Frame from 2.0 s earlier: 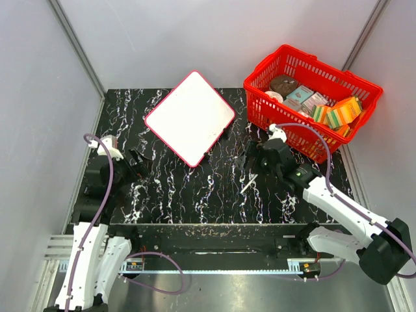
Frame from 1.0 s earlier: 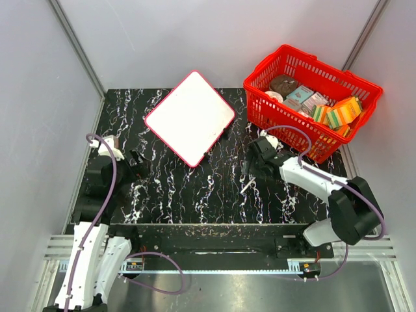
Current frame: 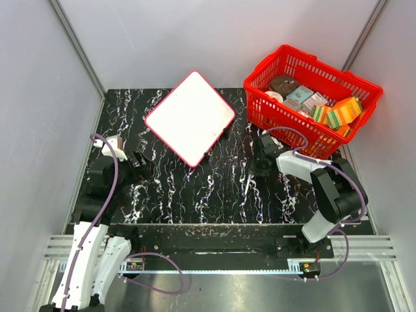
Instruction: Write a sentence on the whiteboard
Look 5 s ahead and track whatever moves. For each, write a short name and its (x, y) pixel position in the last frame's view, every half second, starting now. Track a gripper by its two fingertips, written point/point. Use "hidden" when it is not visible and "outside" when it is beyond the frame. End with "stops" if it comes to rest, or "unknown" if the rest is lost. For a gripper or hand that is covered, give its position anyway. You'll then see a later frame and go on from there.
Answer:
white marker with blue cap: (250, 177) (248, 177) (248, 161) (251, 156) (252, 153) (254, 153) (233, 148) (216, 161) (219, 167) (220, 168) (221, 169)
robot's left gripper: (133, 167)/(153, 162) (139, 164)/(159, 162) (158, 163)/(175, 165) (217, 166)/(231, 175) (244, 165)/(254, 174) (253, 168)/(253, 168) (229, 161)/(229, 162) (208, 175)/(209, 176) (209, 181)/(209, 182) stops
robot's right gripper: (251, 173)/(252, 174) (249, 173)/(249, 173) (250, 157)/(250, 157) (253, 151)/(253, 151) (254, 151)/(254, 151) (256, 151)/(257, 151) (248, 157)/(262, 154) (234, 166)/(239, 155) (224, 171)/(223, 161) (222, 170)/(221, 165) (221, 172)/(220, 167)

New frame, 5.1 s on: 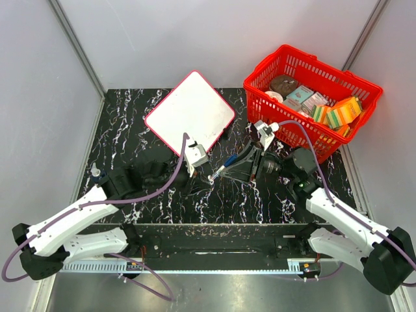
white marker with blue cap: (222, 169) (221, 169) (221, 170) (222, 171) (227, 170) (233, 166) (238, 163) (241, 163) stops
robot's left gripper: (211, 183)/(211, 184) (212, 184)/(213, 185) (209, 176)/(217, 192) (195, 162)/(210, 180) (182, 156)/(199, 163) (163, 163)/(177, 157) (161, 159)/(174, 149) (164, 145)/(176, 137) (173, 137)/(175, 136) stops
robot's right gripper: (221, 172)/(220, 168) (219, 171)/(219, 169) (218, 169)/(218, 169) (222, 168)/(222, 168) (229, 165)/(229, 165) (237, 161)/(237, 161) (240, 159)/(240, 159) (243, 159)/(243, 159) stops

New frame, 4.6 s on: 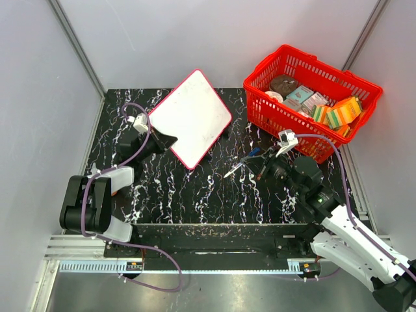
red-framed whiteboard: (192, 118) (193, 117) (197, 116) (198, 117) (202, 122) (207, 130) (212, 136) (219, 142) (226, 147) (228, 145) (229, 145)
white marker with blue cap: (242, 162) (242, 162) (243, 164) (244, 165) (244, 165) (244, 164) (244, 164) (245, 159) (246, 150) (246, 141) (237, 144)
robot's left gripper: (175, 138)/(175, 138) (175, 137)/(176, 137) (180, 138)/(180, 138) (182, 143)/(182, 143) (182, 147)/(182, 147) (189, 154)/(189, 154) (192, 160)/(192, 160) (199, 169)/(199, 169) (200, 168)/(200, 168) stops
robot's right gripper: (244, 159)/(244, 159) (245, 159)/(245, 159) (245, 161)/(245, 161) (245, 162)/(245, 161) (245, 161)/(245, 161) (245, 161)/(245, 161) (246, 160)/(246, 160) (246, 160)/(246, 160) (248, 147)/(249, 147) (247, 137)/(248, 137) (237, 143)/(238, 142)

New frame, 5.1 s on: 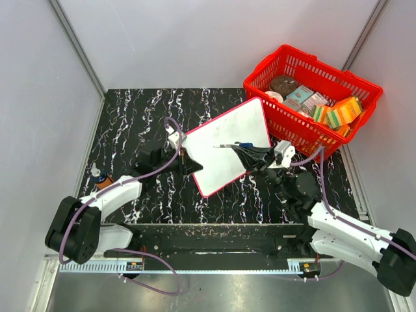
white marker with blue cap: (234, 146) (236, 148) (241, 153) (241, 154) (241, 155) (241, 156) (242, 155) (233, 152) (224, 153) (217, 153) (217, 151)
robot's right gripper: (235, 143)/(235, 143) (239, 147)/(239, 146) (243, 151)/(243, 151) (245, 152)/(245, 152) (243, 153)/(244, 153) (242, 153)/(242, 153) (243, 153)/(243, 153) (235, 148)/(235, 148) (225, 151)/(225, 150) (218, 150)/(218, 150) (217, 149)/(217, 148)

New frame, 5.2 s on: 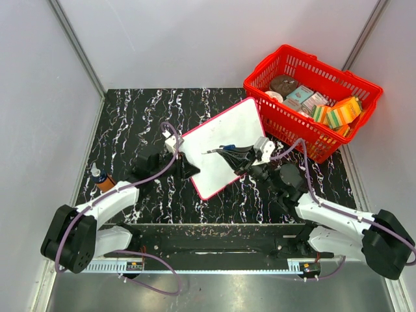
white marker with blue cap: (218, 150) (226, 148) (228, 148) (230, 148) (232, 150) (235, 153) (238, 155) (241, 158) stops
robot's left gripper: (197, 168)/(199, 169) (189, 173)/(197, 177) (184, 171)/(197, 177) (175, 171)/(192, 176) (155, 162)/(176, 162) (160, 128)/(183, 134) (172, 107)/(191, 115) (186, 113)/(199, 117) (203, 124)/(211, 127) (208, 129)/(208, 129) (210, 129)/(211, 129)
robot's right gripper: (220, 147)/(220, 147) (228, 145)/(228, 145) (229, 145)/(230, 145) (231, 145)/(231, 145) (232, 146)/(232, 146) (237, 150)/(237, 149) (241, 153)/(242, 153) (242, 155)/(242, 155) stops

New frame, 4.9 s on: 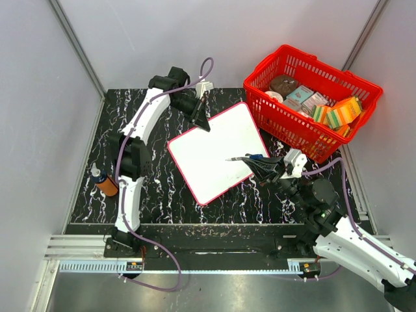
red-framed whiteboard: (221, 153) (229, 155) (237, 165) (241, 166) (242, 166) (242, 166) (242, 166) (242, 166) (242, 166) (242, 166) (246, 166)
white marker with blue cap: (244, 158) (246, 159) (246, 159) (248, 160) (249, 161) (251, 161) (253, 162) (254, 159) (255, 157) (255, 155) (254, 153)
robot's left gripper: (209, 129)/(209, 129) (221, 130)/(221, 131) (231, 139)/(232, 139) (237, 139)/(238, 140) (238, 135)/(241, 144) (234, 125)/(240, 137) (220, 108)/(231, 123) (178, 136)/(193, 142) (189, 153)/(198, 157) (197, 156)/(202, 158) (206, 158)/(206, 158)
robot's right gripper: (245, 155)/(245, 155) (247, 156)/(247, 156) (247, 157)/(247, 156) (248, 158)/(249, 158) (250, 158)/(250, 158) (251, 159)/(251, 158) (254, 159)/(254, 159) (254, 161)/(254, 161) (256, 155)/(256, 155) (256, 152)/(256, 152) (254, 151)/(255, 151)

